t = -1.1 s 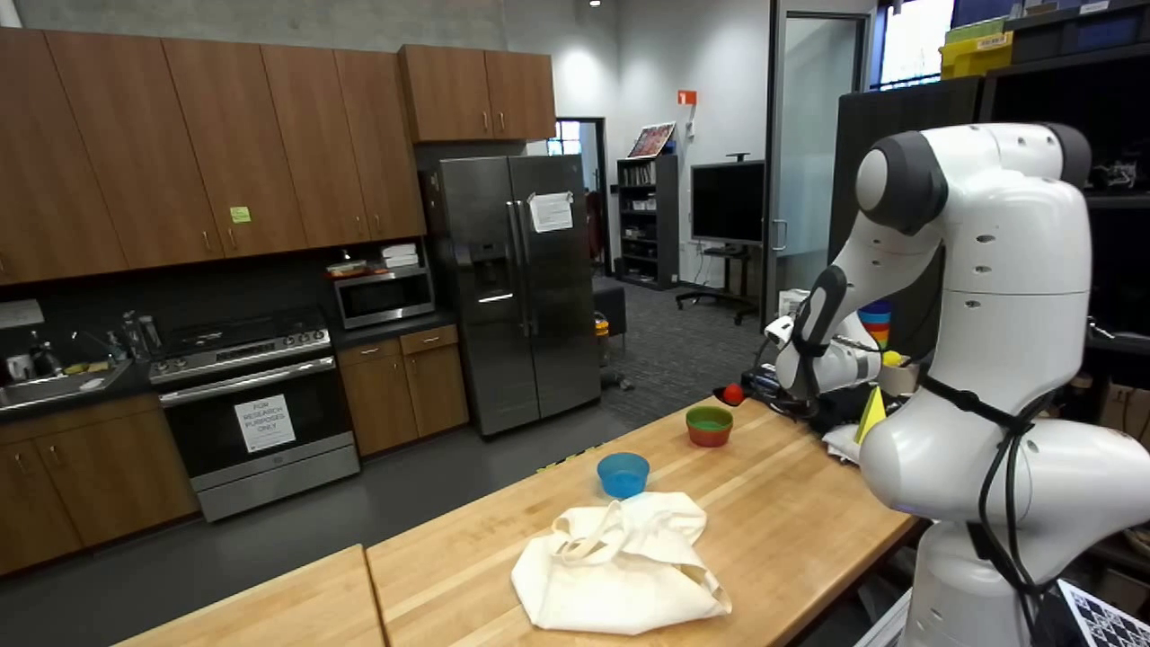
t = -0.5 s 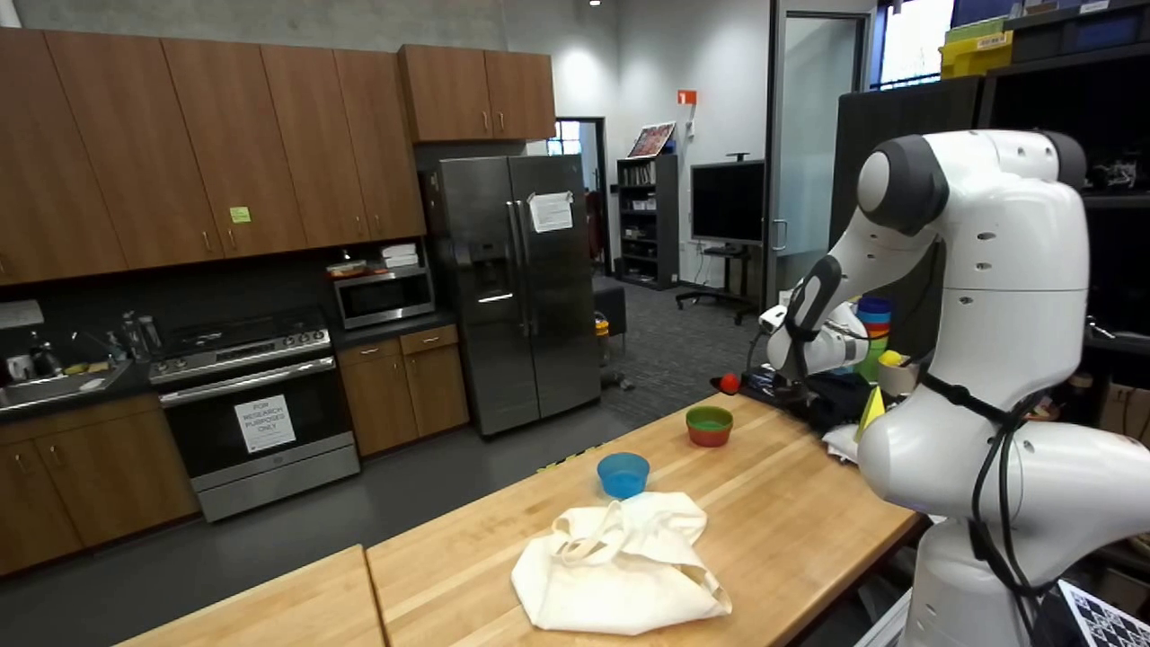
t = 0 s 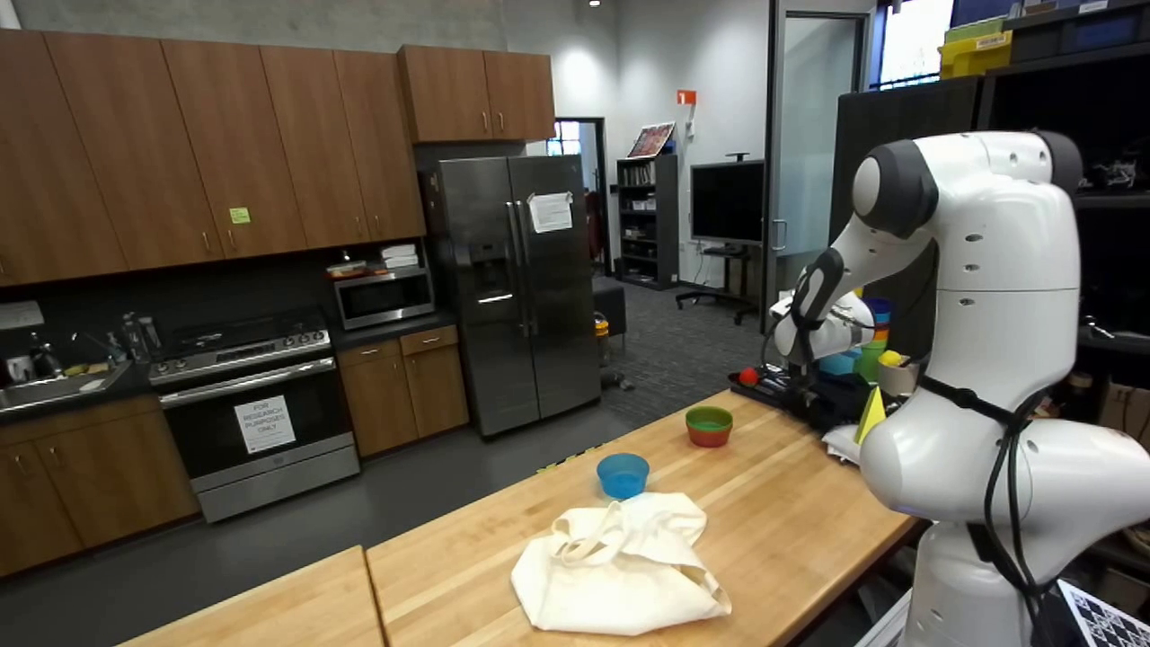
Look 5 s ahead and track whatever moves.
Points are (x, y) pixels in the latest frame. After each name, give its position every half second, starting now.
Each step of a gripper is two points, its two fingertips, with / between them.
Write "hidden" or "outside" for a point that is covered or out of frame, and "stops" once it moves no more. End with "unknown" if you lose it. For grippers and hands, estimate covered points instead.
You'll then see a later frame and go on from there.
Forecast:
small red toy fruit: (749, 376) (727, 382) (715, 394) (715, 403) (717, 407) (717, 411) (717, 421) hidden hidden hidden hidden
black slotted spoon: (767, 381) (748, 384) (735, 392) (732, 400) (734, 401) (737, 399) (740, 395) (734, 389) (724, 369) (730, 366) (741, 370)
gripper: (795, 375)/(796, 382) (773, 377)/(774, 384) (760, 386)/(761, 393) (758, 393)/(760, 400) (756, 391)/(758, 398) (759, 379)/(763, 386) (762, 371)/(767, 377) (750, 360)/(755, 366) (739, 344)/(744, 351) (752, 345)/(755, 353) (769, 359)/(772, 367)

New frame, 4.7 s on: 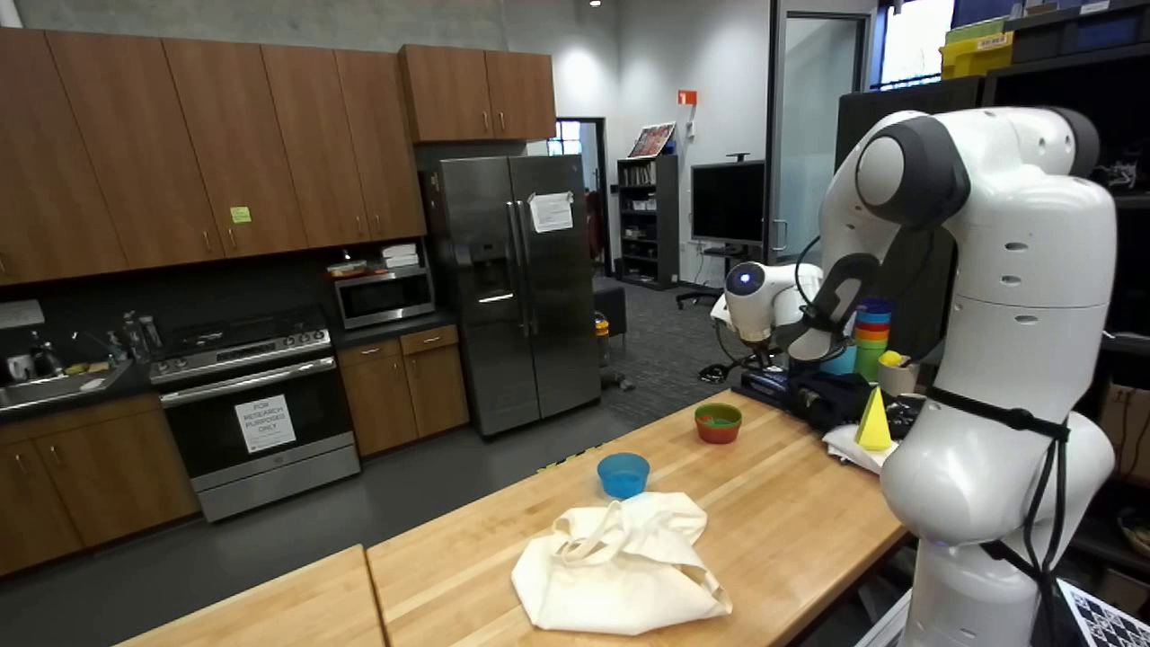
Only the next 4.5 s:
black slotted spoon: (735, 367) (747, 373) (756, 383) (762, 394) (771, 403) (780, 420) (797, 446) (805, 459) (804, 464) (803, 469)
gripper: (760, 352)/(763, 361) (774, 363)/(776, 372) (785, 378)/(785, 387) (792, 393)/(791, 402) (803, 408)/(800, 417) (804, 421)/(801, 430) (824, 453)/(820, 461) (824, 450)/(817, 464) (815, 425)/(806, 455) (788, 396)/(784, 428)

